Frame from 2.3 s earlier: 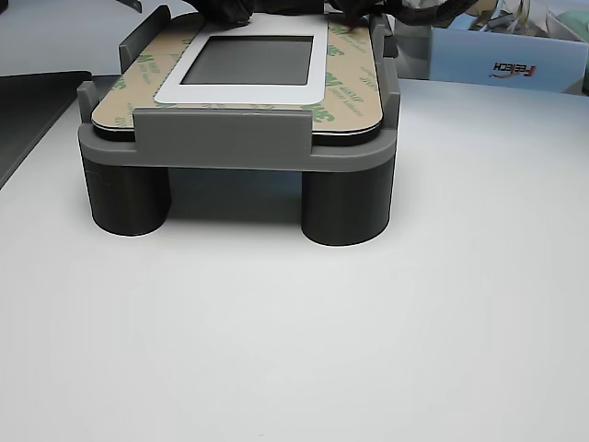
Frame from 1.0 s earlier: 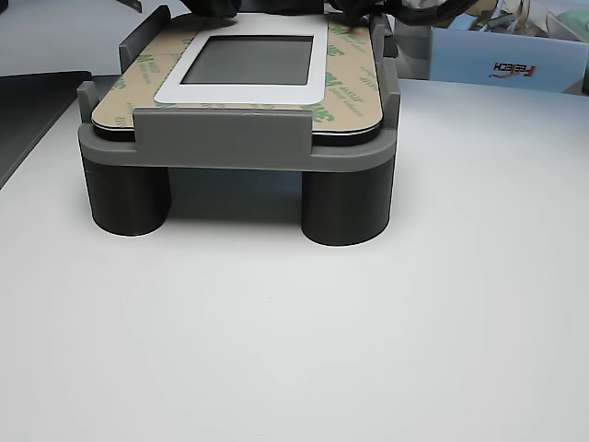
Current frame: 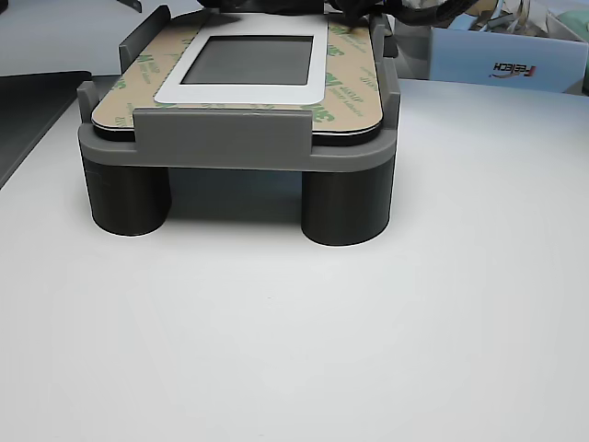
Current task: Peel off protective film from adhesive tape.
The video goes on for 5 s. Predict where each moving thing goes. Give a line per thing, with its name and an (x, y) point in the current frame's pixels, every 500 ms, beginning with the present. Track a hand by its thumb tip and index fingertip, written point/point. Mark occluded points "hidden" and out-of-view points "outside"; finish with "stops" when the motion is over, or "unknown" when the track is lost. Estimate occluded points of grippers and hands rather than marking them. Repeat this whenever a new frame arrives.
black-gloved hand: (210, 6)/(230, 6) (215, 13)/(237, 12) (221, 19)/(243, 18) (214, 19)/(235, 19) (207, 19)/(226, 20) (203, 17)/(224, 17) (200, 14)/(221, 13) (196, 10)/(216, 8) (196, 14)/(217, 13) (197, 19)/(218, 17) (197, 23)/(218, 21)

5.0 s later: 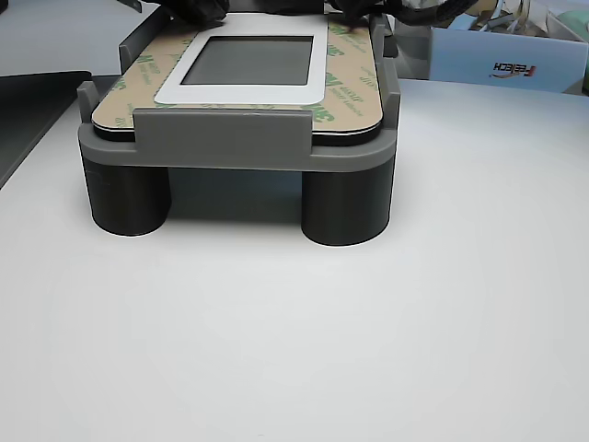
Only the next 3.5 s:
black-gloved hand: (197, 23)/(218, 21) (200, 23)/(223, 20) (205, 24)/(228, 21) (208, 25)/(231, 21) outside outside outside outside

